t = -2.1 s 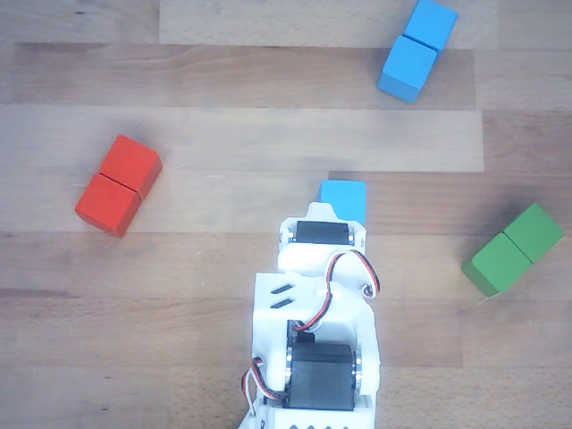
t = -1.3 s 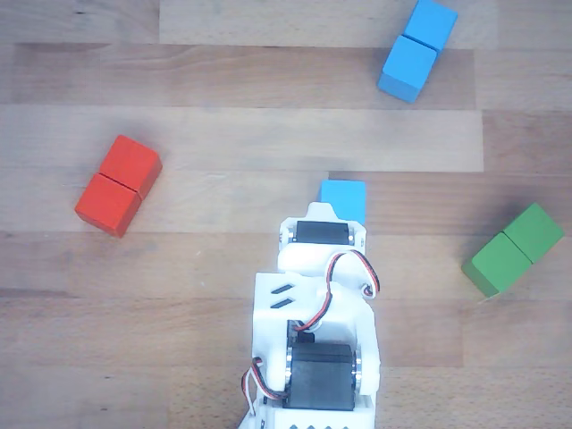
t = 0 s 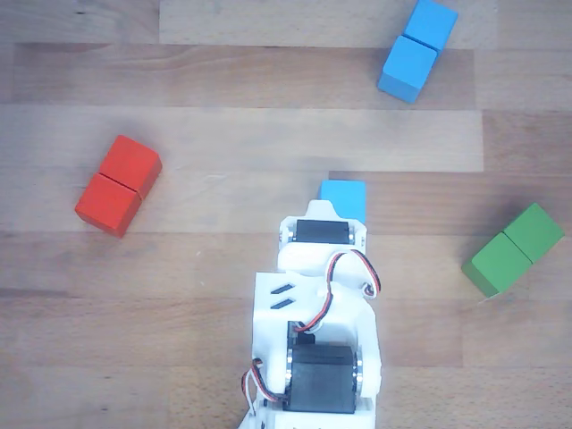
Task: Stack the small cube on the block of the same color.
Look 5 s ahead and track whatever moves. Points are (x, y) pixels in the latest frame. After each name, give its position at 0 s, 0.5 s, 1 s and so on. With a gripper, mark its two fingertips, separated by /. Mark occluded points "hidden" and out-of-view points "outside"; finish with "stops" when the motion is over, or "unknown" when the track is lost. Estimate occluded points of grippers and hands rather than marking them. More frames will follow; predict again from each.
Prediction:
white robot gripper: (318, 235)/(318, 245) (326, 202)/(326, 212) (330, 201)/(330, 217) (340, 175)/(336, 228) (351, 158)/(343, 233) (348, 172)/(342, 231) (346, 182)/(341, 227) (352, 161)/(348, 204) (385, 85)/(377, 129) (418, 38)/(407, 82) (422, 32)/(411, 75)

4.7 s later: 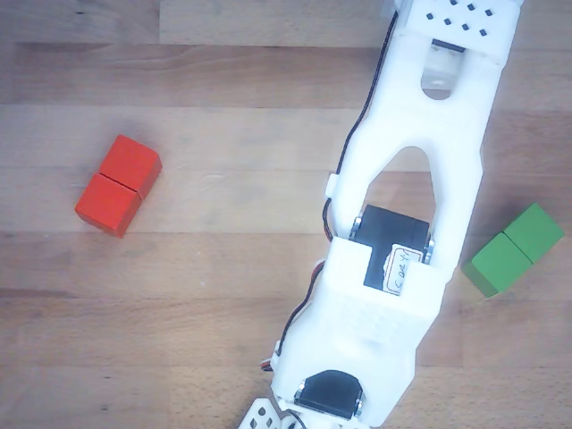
white robot gripper: (428, 34)/(416, 77) (419, 31)/(408, 74) (416, 23)/(405, 73) (420, 9)/(405, 73) (456, 13)/(433, 83) (508, 45)/(475, 112) (446, 117)/(425, 168) (349, 205)/(345, 228) (323, 238)/(322, 249) (327, 237)/(326, 247) (329, 238)/(327, 248)

